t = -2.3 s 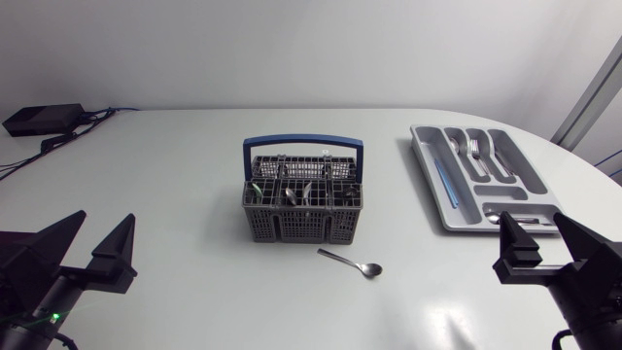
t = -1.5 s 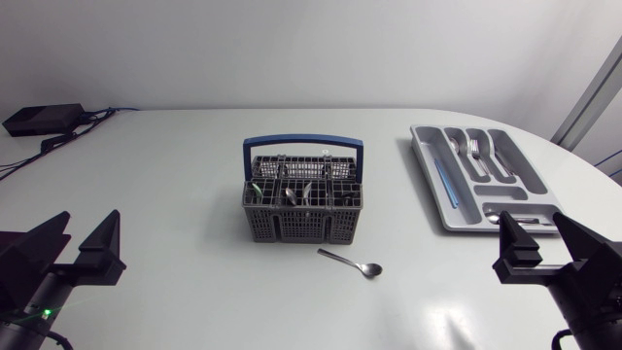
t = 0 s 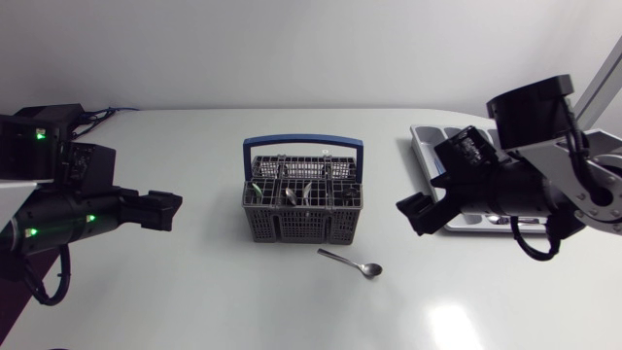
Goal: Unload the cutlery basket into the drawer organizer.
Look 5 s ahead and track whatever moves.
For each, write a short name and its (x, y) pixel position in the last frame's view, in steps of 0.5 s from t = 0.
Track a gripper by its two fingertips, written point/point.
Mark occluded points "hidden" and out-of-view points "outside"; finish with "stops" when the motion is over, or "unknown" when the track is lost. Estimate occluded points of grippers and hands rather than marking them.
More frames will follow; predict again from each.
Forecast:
metal teaspoon: (354, 263) (354, 263) (354, 263) (354, 263) (367, 262) (411, 249) (472, 229) (503, 228) (538, 244) (533, 236) (518, 222)
robot's left gripper: (135, 207)/(181, 214) (151, 210)/(195, 220) (158, 211)/(201, 224) (161, 214)/(203, 228) (163, 215)/(205, 229) (164, 216)/(206, 231) (164, 216)/(206, 231) (164, 217)/(207, 232) (166, 219)/(208, 234) stops
robot's right gripper: (389, 206)/(426, 182) (350, 263)/(373, 232) (348, 275)/(361, 254) (349, 272)/(355, 261) (353, 273)/(354, 271) (418, 230)/(418, 230) (473, 224)/(473, 224) (493, 225)/(493, 225) (525, 245)/(525, 245) (538, 231)/(538, 231) (526, 211)/(529, 215)

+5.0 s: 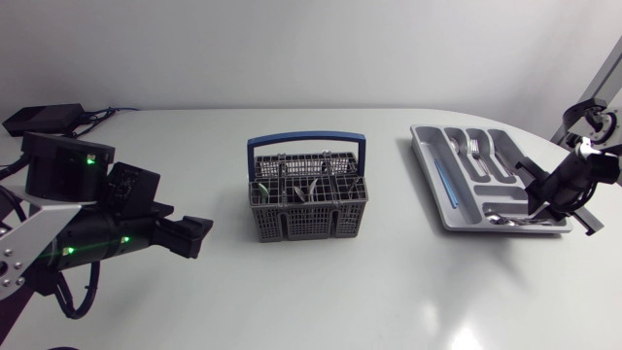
metal teaspoon: (353, 195) (353, 195) (353, 195) (353, 195) (353, 195) (353, 195) (352, 195) (353, 190) (357, 178) (374, 154) (462, 181)
robot's left gripper: (169, 221)/(210, 237) (169, 219)/(211, 235) (171, 211)/(213, 227) (173, 210)/(215, 227) (174, 212)/(216, 229) (175, 212)/(217, 229) (176, 213)/(217, 230) (176, 214)/(217, 231) (179, 214)/(220, 232) (179, 205)/(221, 223) (180, 206)/(222, 224)
robot's right gripper: (526, 211)/(529, 215) (495, 195)/(513, 211) (433, 196)/(463, 211) (377, 200)/(417, 219) (355, 178)/(391, 201) (345, 175)/(370, 190) (342, 179)/(356, 187) (348, 178)/(350, 179) (352, 162)/(352, 162) (368, 138)/(368, 138) (450, 165)/(450, 165)

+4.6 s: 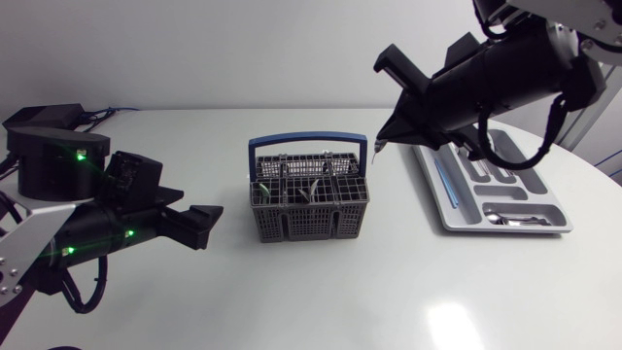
metal teaspoon: (377, 150) (483, 189) (505, 207) (513, 215) stops
robot's left gripper: (179, 205)/(221, 223) (183, 206)/(224, 225) (185, 207)/(226, 227) (192, 207)/(232, 230) (198, 203)/(238, 227) (201, 200)/(240, 224) (201, 202)/(240, 225) (199, 202)/(237, 223) (199, 202)/(237, 223) (206, 205)/(242, 229) (207, 209)/(242, 233)
robot's right gripper: (373, 136)/(373, 136) (470, 172)/(470, 172) (517, 204)/(517, 204) (493, 203)/(511, 211) (450, 168)/(489, 188) (370, 185)/(414, 206) (324, 172)/(364, 196) (309, 176)/(335, 191) (305, 182)/(321, 191) (305, 185)/(312, 189) (307, 185)/(308, 185)

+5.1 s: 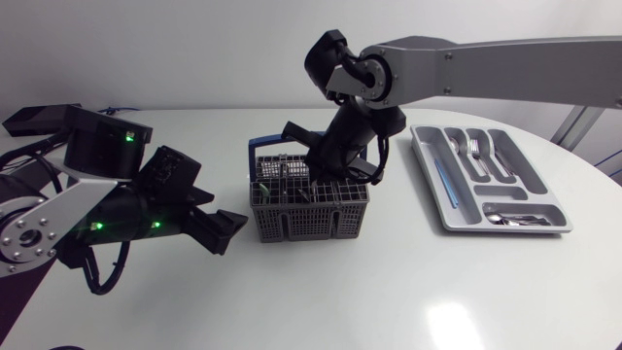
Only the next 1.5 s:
metal teaspoon: (314, 193) (317, 168) (399, 181) (480, 194)
robot's right gripper: (307, 182)/(307, 182) (308, 155)/(308, 155) (341, 140)/(341, 140) (455, 180)/(455, 180)

